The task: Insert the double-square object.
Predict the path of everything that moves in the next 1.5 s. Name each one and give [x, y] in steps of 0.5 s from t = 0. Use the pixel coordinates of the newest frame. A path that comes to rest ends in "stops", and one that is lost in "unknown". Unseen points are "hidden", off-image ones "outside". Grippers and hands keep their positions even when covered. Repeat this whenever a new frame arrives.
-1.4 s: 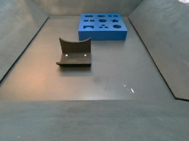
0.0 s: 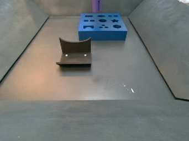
purple double-square peg: [97, 2] [91, 7] [88, 9] [89, 11]

